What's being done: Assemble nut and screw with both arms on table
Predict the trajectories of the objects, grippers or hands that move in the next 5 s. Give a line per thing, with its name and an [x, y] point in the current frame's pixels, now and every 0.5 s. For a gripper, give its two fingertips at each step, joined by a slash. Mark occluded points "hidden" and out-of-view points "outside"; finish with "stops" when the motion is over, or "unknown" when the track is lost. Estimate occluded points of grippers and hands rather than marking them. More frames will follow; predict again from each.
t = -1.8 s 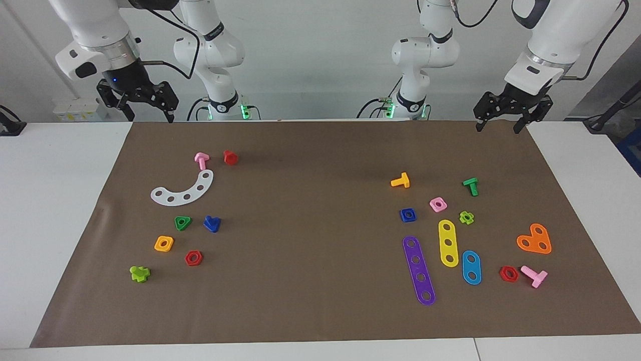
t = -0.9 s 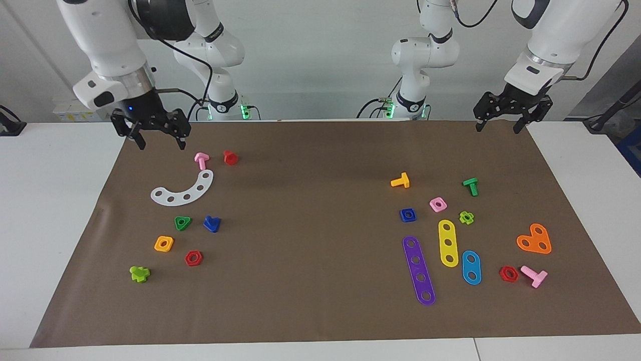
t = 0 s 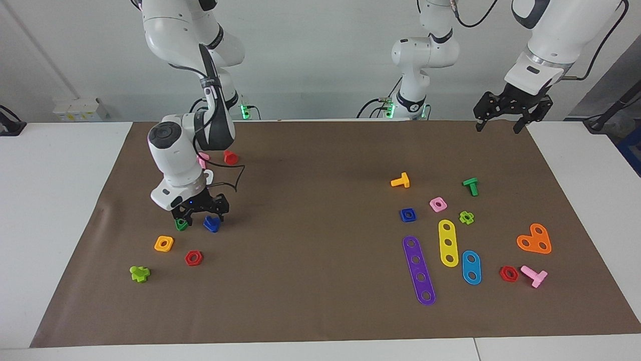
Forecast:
blue screw: [212, 224] [212, 224] [212, 224] [210, 216] [266, 199] [307, 207] [321, 213] stops
robot's left gripper: [481, 128]/[516, 130] [481, 128]/[516, 130] [481, 128]/[516, 130] [481, 128]/[516, 130] [481, 128]/[516, 130] [481, 128]/[516, 130] [481, 128]/[516, 130] [480, 127]/[515, 129] [480, 133]/[515, 134] [456, 173]/[489, 174] [422, 206]/[453, 206]
robot's right gripper: [192, 223]/[221, 220] [199, 225]/[220, 222] [207, 225]/[213, 224] [204, 217]/[210, 216] [260, 198]/[267, 198] [314, 207]/[321, 206] [318, 216]/[324, 216] [312, 216]/[326, 217] [284, 208]/[315, 211] [205, 186]/[239, 190] [140, 139]/[175, 145]

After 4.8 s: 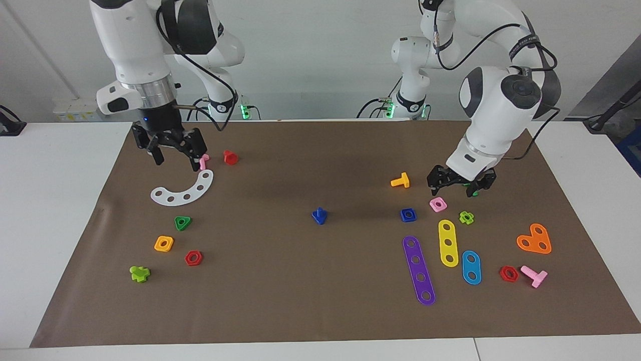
blue square nut: [408, 215] [408, 215] [408, 215] [408, 215] [407, 215] [399, 216] [363, 214] [348, 213] [333, 211] [323, 211] [323, 211]
robot's left gripper: [435, 193]/[468, 194] [406, 218]/[434, 217] [399, 223]/[424, 221] [400, 222]/[422, 218] [404, 221]/[416, 219] [391, 221]/[404, 220] [352, 221]/[367, 221] [326, 218]/[340, 219] [317, 215]/[331, 215] stops
robot's right gripper: [161, 162]/[195, 168] [125, 119]/[161, 125] [127, 123]/[163, 129] [122, 123]/[157, 129] [123, 124]/[158, 129] [130, 116]/[165, 121] stops

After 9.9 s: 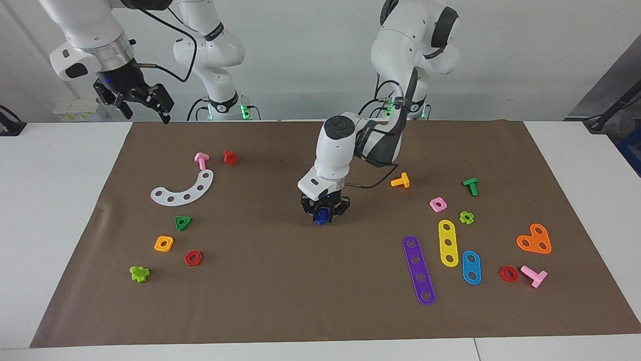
robot's left gripper: [315, 220]/[328, 221] [318, 218]/[332, 219] [317, 216]/[331, 216] [314, 214]/[327, 215] [311, 213]/[324, 213] [312, 214]/[325, 214] [312, 215]/[325, 216] [308, 213]/[336, 214] [366, 204]/[397, 205] [433, 196]/[465, 196] [477, 164]/[510, 165]

